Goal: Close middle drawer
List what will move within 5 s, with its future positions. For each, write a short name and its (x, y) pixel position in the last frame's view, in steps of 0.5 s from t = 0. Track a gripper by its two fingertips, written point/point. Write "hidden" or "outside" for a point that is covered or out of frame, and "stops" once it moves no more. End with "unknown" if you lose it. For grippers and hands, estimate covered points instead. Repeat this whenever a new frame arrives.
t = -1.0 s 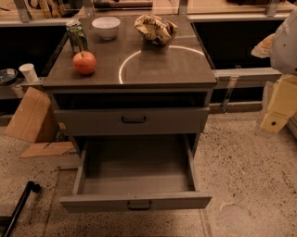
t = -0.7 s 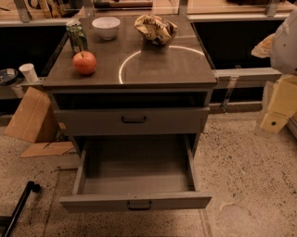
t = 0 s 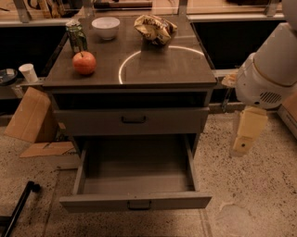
robot gripper: (223, 82)/(237, 154) (219, 88)/(234, 160) (208, 110)/(228, 176) (201, 134)/(221, 193) (195, 151)/(212, 206) (190, 158)/(209, 213) (184, 180)/(198, 219) (178, 203)/(185, 224) (175, 212)/(178, 226) (173, 210)/(176, 223) (172, 209)/(174, 219)

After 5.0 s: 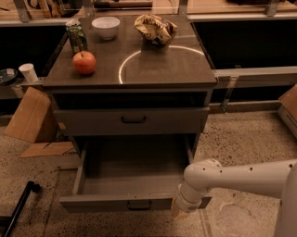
gray drawer with black handle: (137, 173) (137, 173) (137, 170) (137, 165) (137, 162) (137, 158) (137, 154) (137, 151) (137, 150) (137, 146) (137, 142)
robot gripper: (172, 209)/(174, 219) (171, 208)/(176, 225) (170, 200)/(182, 232) (169, 192)/(185, 231) (169, 190)/(179, 214) (170, 188)/(174, 197) (169, 185)/(171, 188) (170, 180)/(171, 184) (169, 177)/(171, 181) (169, 169)/(173, 185) (169, 161)/(175, 189)

